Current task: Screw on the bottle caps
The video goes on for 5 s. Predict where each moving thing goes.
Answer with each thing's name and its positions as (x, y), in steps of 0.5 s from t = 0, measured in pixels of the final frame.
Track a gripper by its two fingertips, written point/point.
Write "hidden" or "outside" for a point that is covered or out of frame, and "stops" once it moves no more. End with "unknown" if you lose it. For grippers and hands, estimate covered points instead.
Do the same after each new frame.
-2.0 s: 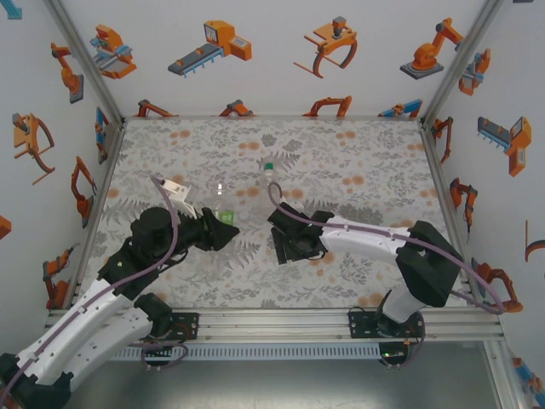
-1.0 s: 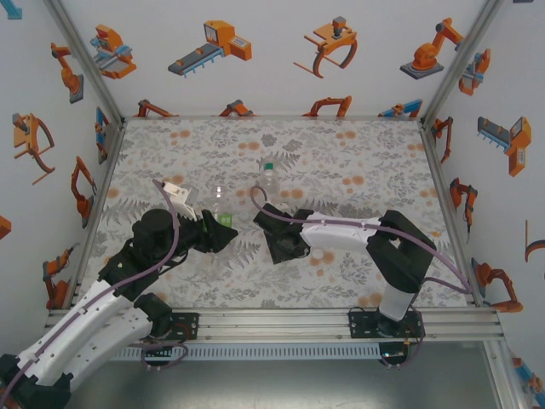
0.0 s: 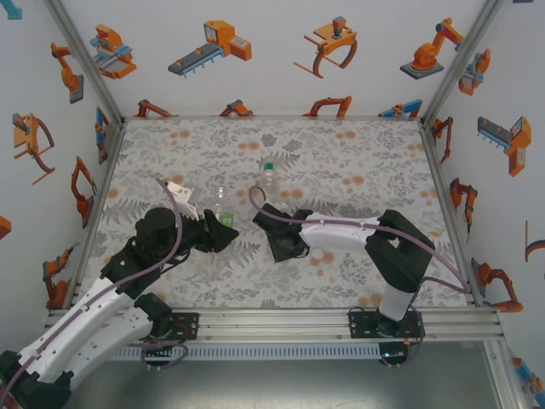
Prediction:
small clear bottle with lime label: (223, 212) (232, 221) (243, 232) (253, 252) (260, 260) (263, 262) (264, 263) (264, 263) (265, 263) (265, 264) (261, 268)
translucent white bottle cap: hidden hidden hidden (301, 235) (296, 253) (292, 255) (290, 257) (290, 258) (290, 259) (290, 259) (286, 264)
robot's left gripper: (221, 214)/(232, 217) (233, 214)/(243, 223) (248, 226)/(253, 242) (260, 247)/(260, 266) (265, 252)/(263, 271) (267, 254)/(265, 274) (268, 257)/(265, 276) (268, 256)/(266, 275) (269, 257)/(267, 276) (270, 257)/(267, 277) (266, 264)/(263, 283)
robot's right gripper: (276, 246)/(285, 244) (284, 227)/(294, 224) (295, 215)/(305, 211) (295, 227)/(301, 217) (291, 254)/(292, 240) (287, 257)/(287, 243) (286, 261)/(286, 247) (287, 260)/(287, 245) (287, 263)/(286, 248) (286, 262)/(286, 248) (281, 269)/(279, 254)

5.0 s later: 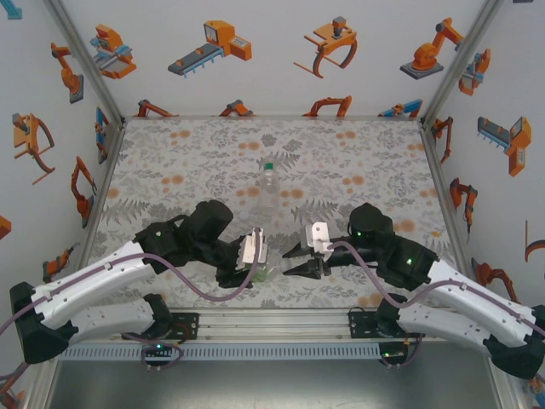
small clear bottle with lime label: (261, 268) (260, 267) (259, 263) (257, 252) (261, 250) (268, 257) (269, 264) (269, 266) (269, 265) (270, 257) (272, 251)
translucent white bottle cap: (286, 264) (285, 262) (283, 257) hidden hidden (286, 249) (287, 256) (288, 259) (289, 258) (289, 249) (291, 242)
robot's left gripper: (266, 264)/(263, 283) (266, 263)/(264, 282) (266, 257)/(264, 276) (267, 244)/(268, 262) (272, 242)/(273, 261) (274, 250)/(273, 269) (274, 260)/(270, 279) (275, 262)/(272, 281) (275, 263)/(271, 282) (280, 251)/(279, 269) (280, 247)/(280, 265)
robot's right gripper: (281, 268)/(279, 254) (280, 267)/(279, 253) (275, 244)/(280, 236) (286, 223)/(292, 228) (283, 216)/(294, 221) (291, 216)/(306, 204) (294, 272)/(292, 246) (286, 267)/(285, 246) (284, 256)/(284, 253) (294, 230)/(300, 229) (300, 215)/(313, 219)

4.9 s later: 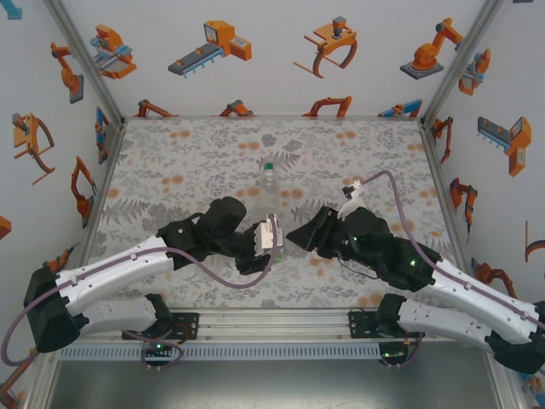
small clear bottle with lime label: (272, 251) (272, 253) (273, 256) (274, 256) (274, 255) (274, 253) (274, 249) (275, 239) (278, 238) stops
robot's left gripper: (280, 246)/(281, 264) (279, 247)/(279, 266) (280, 250)/(279, 269) (281, 251)/(279, 270) (281, 253)/(278, 272) (280, 253)/(277, 272) (280, 239)/(282, 258) (279, 230)/(283, 248) (284, 229)/(288, 247) stops
robot's right gripper: (298, 220)/(309, 225) (310, 213)/(324, 207) (305, 232)/(317, 216) (296, 254)/(302, 231) (287, 252)/(290, 234) (285, 248)/(288, 234) (288, 221)/(295, 214) (290, 205)/(299, 204) (285, 202)/(300, 200) (282, 205)/(296, 202) (286, 204)/(294, 202)

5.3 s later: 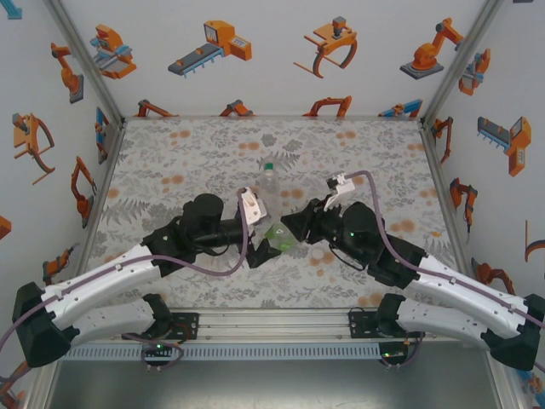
small clear bottle with lime label: (282, 234) (315, 209) (322, 185) (319, 176) (319, 175) (321, 175) (322, 175) (323, 175) (324, 174) (324, 174) hidden
robot's left gripper: (274, 211)/(286, 244) (237, 191)/(260, 210) (228, 197)/(253, 211) (225, 201)/(249, 215) (225, 202)/(249, 216) (226, 203)/(250, 217) (226, 204)/(250, 217) (226, 204)/(250, 217) (219, 201)/(246, 212) (219, 203)/(246, 210) (211, 210)/(239, 215)
robot's right gripper: (290, 204)/(299, 201) (315, 179)/(326, 177) (319, 158)/(330, 156) (318, 150)/(328, 148) (316, 151)/(326, 148) (317, 151)/(328, 147) (317, 152)/(332, 147) (318, 151)/(334, 146) (322, 136)/(338, 129) (290, 154)/(304, 147) (267, 166)/(282, 163)

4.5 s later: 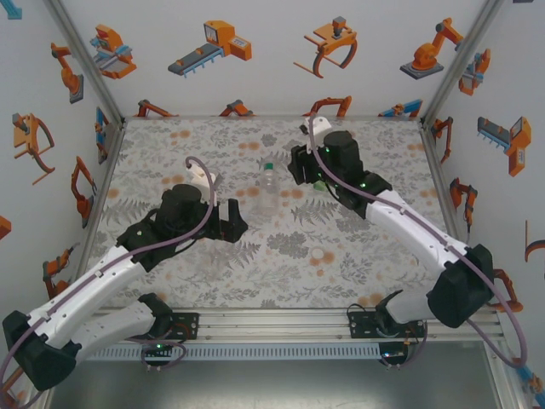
tall clear bottle with green neck band: (268, 187) (268, 187) (268, 187) (269, 187) (274, 186) (278, 178) (280, 174) (282, 176) (280, 180) (278, 184) (268, 188)
robot's left gripper: (219, 203)/(246, 210) (211, 210)/(238, 215) (209, 214)/(236, 218) (208, 218)/(235, 220) (209, 215)/(235, 217) (225, 206)/(247, 212) (253, 191)/(265, 217) (281, 178)/(282, 214) (297, 188)/(292, 221) (296, 193)/(292, 217) (284, 195)/(283, 217)
robot's right gripper: (289, 154)/(304, 147) (267, 167)/(282, 163) (258, 169)/(279, 168) (260, 175)/(276, 175) (263, 177)/(278, 176) (265, 157)/(280, 156) (275, 158)/(284, 149) (283, 169)/(285, 153) (284, 178)/(283, 159) (283, 183)/(281, 162) (291, 187)/(294, 162)

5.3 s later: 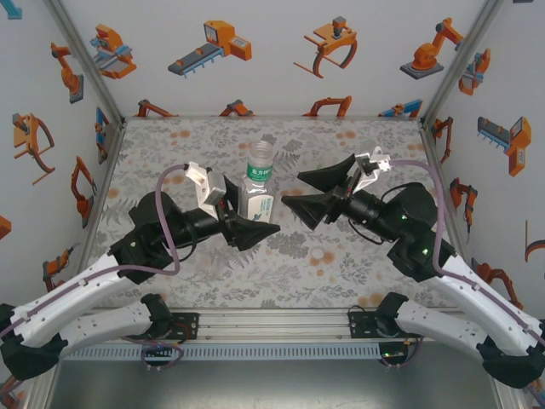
tall clear bottle with green neck band: (257, 191) (237, 193) (238, 196) (244, 199) stops
robot's left gripper: (267, 194)/(273, 215) (241, 198)/(252, 213) (240, 203)/(252, 216) (245, 207)/(256, 220) stops
robot's right gripper: (295, 182)/(307, 164) (299, 197)/(319, 189) (303, 225)/(321, 220) (309, 238)/(326, 237) (306, 242)/(322, 240) (304, 240)/(320, 238) (303, 239)/(320, 236) (303, 239)/(320, 237) (303, 240)/(320, 238) (304, 243)/(320, 241) (305, 242)/(313, 241)

